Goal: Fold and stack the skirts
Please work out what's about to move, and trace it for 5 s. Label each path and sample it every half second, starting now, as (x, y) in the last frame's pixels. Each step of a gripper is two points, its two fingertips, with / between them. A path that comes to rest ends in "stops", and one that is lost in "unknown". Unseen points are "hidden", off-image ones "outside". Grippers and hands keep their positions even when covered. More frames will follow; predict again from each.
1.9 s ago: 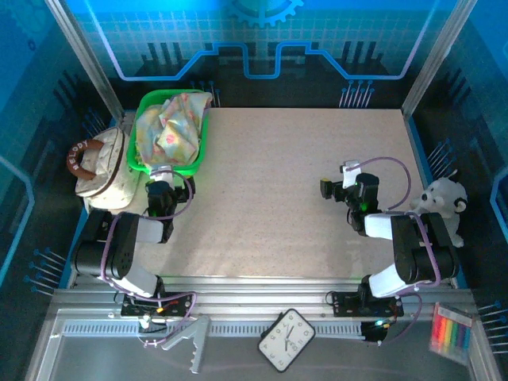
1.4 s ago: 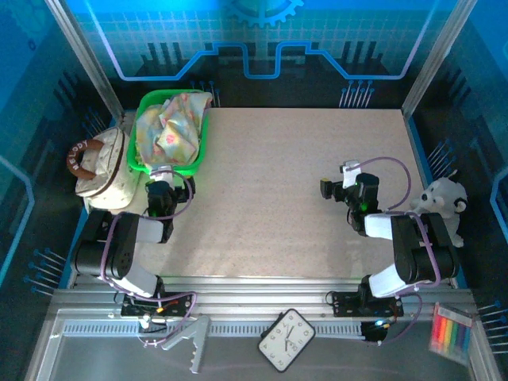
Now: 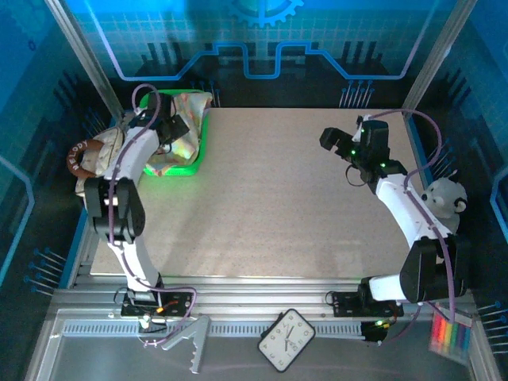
pastel floral skirt: (171, 132) (171, 132) (201, 139) (259, 178) (262, 176) (264, 174) (267, 171) (266, 165) stops
robot's left gripper: (156, 145)/(178, 130) (174, 135)/(176, 134) (215, 125)/(216, 125) (303, 183)/(311, 182) (235, 170)/(258, 159) (239, 207)/(263, 198) (279, 212)/(302, 206) (236, 172)/(258, 159) (215, 189)/(236, 173) (211, 195)/(232, 178) (210, 192)/(232, 176)
robot's right gripper: (326, 135)/(349, 147) (329, 139)/(353, 151) (330, 137)/(352, 151) (330, 153)/(353, 166) (316, 184)/(338, 196) (303, 198)/(316, 202) (301, 161)/(305, 160) (300, 186)/(324, 193) (283, 195)/(295, 190) (286, 201)/(294, 196) (296, 198)/(297, 198)

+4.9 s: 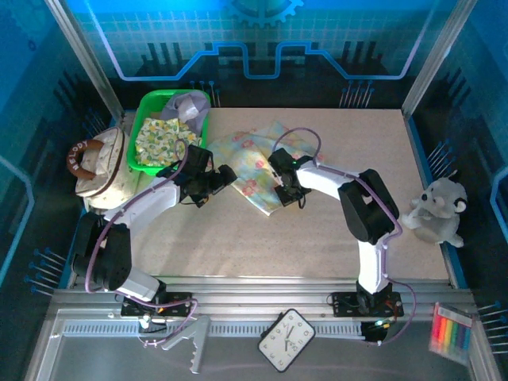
pastel floral skirt: (263, 163) (264, 171) (264, 179) (264, 179) (264, 176) (265, 153) (274, 155) (277, 117) (285, 108) (285, 145) (284, 182)
robot's left gripper: (210, 196)/(231, 180) (221, 166)/(244, 152) (237, 164)/(254, 155) (243, 164)/(252, 158) (244, 165)/(244, 165) (245, 96)/(245, 96) (245, 87)/(245, 87) (242, 56)/(242, 56) (244, 91)/(245, 91) (207, 180)/(228, 162) (246, 176)/(268, 162)
robot's right gripper: (291, 198)/(292, 198) (300, 192)/(300, 192) (299, 208)/(299, 208) (298, 208)/(298, 208) (298, 204)/(298, 204) (327, 157)/(327, 156) (340, 132)/(341, 131) (340, 85)/(341, 84) (336, 124)/(337, 123) (306, 204)/(320, 177) (331, 160)/(355, 168)

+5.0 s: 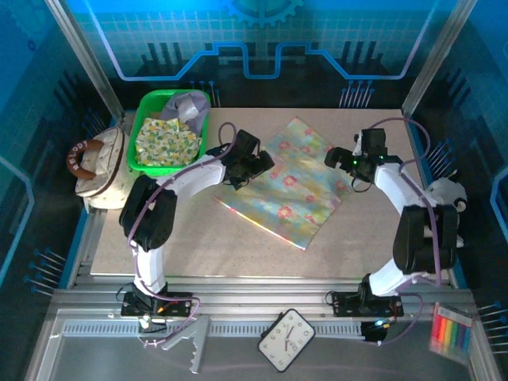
pastel floral skirt: (284, 184) (281, 179) (277, 175) (271, 175) stops
robot's left gripper: (245, 181)/(267, 166) (231, 208)/(252, 192) (236, 220)/(258, 205) (238, 220)/(261, 207) (207, 235)/(226, 214) (209, 235)/(216, 221) (215, 233)/(222, 220) (217, 230)/(221, 222) (220, 224)/(220, 224) stops
robot's right gripper: (330, 160)/(354, 169) (318, 155)/(335, 171) (292, 122)/(307, 137) (290, 123)/(306, 138) (316, 155)/(336, 170) (325, 195)/(342, 212) (324, 191)/(341, 208) (317, 195)/(335, 212) (317, 212)/(328, 225) (316, 216)/(323, 227) (317, 219)/(323, 227)

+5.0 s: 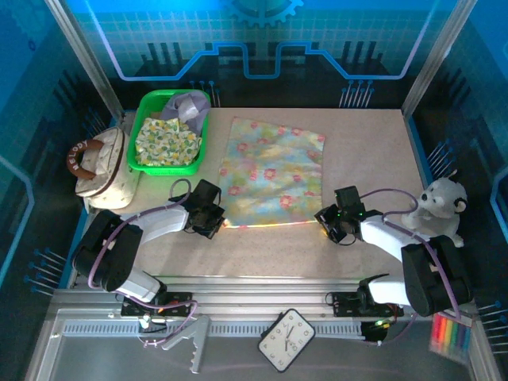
pastel floral skirt: (271, 175) (271, 175) (272, 173) (273, 168) (271, 164) (269, 160) (269, 158) (270, 158) (271, 158) (271, 159) (270, 169)
robot's left gripper: (220, 225)/(221, 225) (220, 225)/(221, 224) (220, 224)/(220, 224) (213, 200)/(213, 199) (218, 149)/(219, 149) (225, 122)/(225, 122) (230, 122)/(230, 121) (233, 127)/(233, 126) (229, 130)/(249, 118) (240, 146)/(258, 132) (237, 167)/(255, 154)
robot's right gripper: (317, 219)/(323, 227) (318, 215)/(323, 223) (319, 218)/(320, 218) (325, 210)/(325, 211) (327, 177)/(327, 178) (324, 152)/(324, 152) (323, 149)/(323, 150) (322, 157)/(322, 157) (317, 140)/(331, 160) (287, 145)/(302, 162) (283, 157)/(299, 174)

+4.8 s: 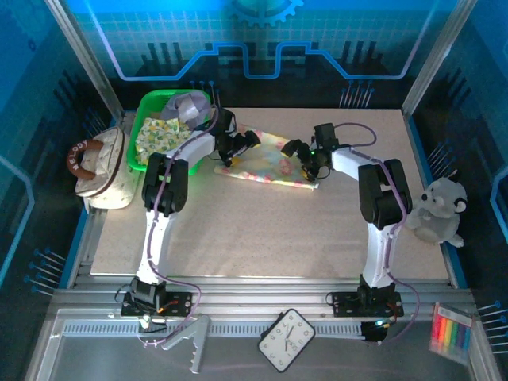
pastel floral skirt: (271, 160) (270, 182) (269, 194) (269, 196) (266, 194) (264, 193) (264, 194) (263, 195) (261, 196) stops
robot's left gripper: (239, 161)/(256, 147) (234, 185)/(252, 171) (236, 188)/(252, 173) (266, 169)/(266, 169) (254, 173)/(254, 172) (246, 172)/(249, 169) (232, 174)/(241, 168) (249, 204)/(265, 185) (237, 217)/(250, 194) (231, 218)/(245, 197) (216, 227)/(232, 206)
robot's right gripper: (283, 155)/(299, 172) (282, 170)/(299, 185) (290, 177)/(304, 188) (279, 170)/(279, 170) (281, 173)/(281, 174) (308, 176)/(308, 176) (304, 174)/(310, 179) (274, 182)/(291, 198) (275, 193)/(291, 211) (295, 191)/(311, 208) (293, 189)/(309, 206)

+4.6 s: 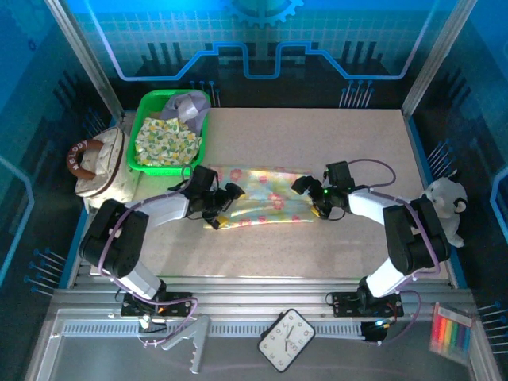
pastel floral skirt: (259, 197) (259, 197) (259, 197) (260, 198) (260, 198) (260, 198) (259, 196) (258, 196) (256, 195) (247, 195) (237, 198)
robot's left gripper: (227, 220)/(242, 199) (215, 226)/(232, 206) (199, 214)/(218, 199) (201, 215)/(216, 205) (202, 214)/(216, 204) (204, 215)/(218, 205) (204, 215)/(218, 206) (205, 216)/(216, 208) (202, 211)/(215, 201) (208, 214)/(216, 209) (213, 214)/(218, 210)
robot's right gripper: (294, 191)/(311, 208) (295, 190)/(312, 208) (308, 207)/(323, 226) (310, 209)/(321, 226) (298, 208)/(310, 226) (295, 209)/(306, 228) (298, 200)/(308, 217) (301, 199)/(307, 210) (305, 203)/(305, 204) (276, 180)/(276, 179) (238, 218)/(239, 217)

